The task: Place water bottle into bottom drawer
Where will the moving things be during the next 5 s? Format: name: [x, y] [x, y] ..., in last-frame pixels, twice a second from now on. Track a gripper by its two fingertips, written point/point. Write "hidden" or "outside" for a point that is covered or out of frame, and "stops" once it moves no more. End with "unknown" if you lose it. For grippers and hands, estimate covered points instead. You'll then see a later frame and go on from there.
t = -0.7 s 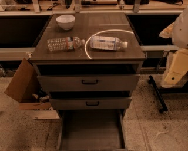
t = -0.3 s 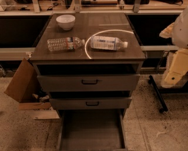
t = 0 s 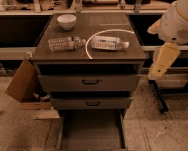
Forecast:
robot gripper with yellow fingers: [152, 78]/[148, 31] [124, 70]/[122, 31] [114, 67]/[112, 30] [109, 64]/[108, 28] [99, 59]/[98, 25] [89, 56]/[89, 24] [80, 55]/[80, 26] [71, 55]/[72, 28] [68, 56]/[68, 32] [66, 55]/[65, 38] [68, 52]/[67, 40]

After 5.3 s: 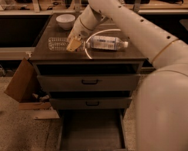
clear ribbed water bottle with red label: [68, 45] [74, 51] [80, 56] [85, 66] [90, 84] [89, 97] [89, 111] [89, 123] [90, 130] [90, 133] [89, 134]
robot gripper with yellow fingers: [69, 50]/[69, 38] [75, 57]/[75, 44] [81, 63]/[82, 50] [86, 73]/[87, 60] [89, 91]/[91, 77] [89, 104]/[91, 91] [88, 118]/[90, 105] [88, 129]/[90, 117] [89, 135]/[91, 125] [89, 138]/[92, 129] [89, 139]/[91, 130]

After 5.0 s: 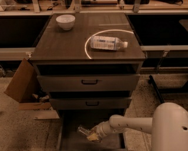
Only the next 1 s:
clear ribbed water bottle with red label: [89, 134] [88, 134] [86, 140]
robot gripper with yellow fingers: [89, 139]/[91, 130] [89, 139]/[93, 127] [89, 143]/[98, 123]

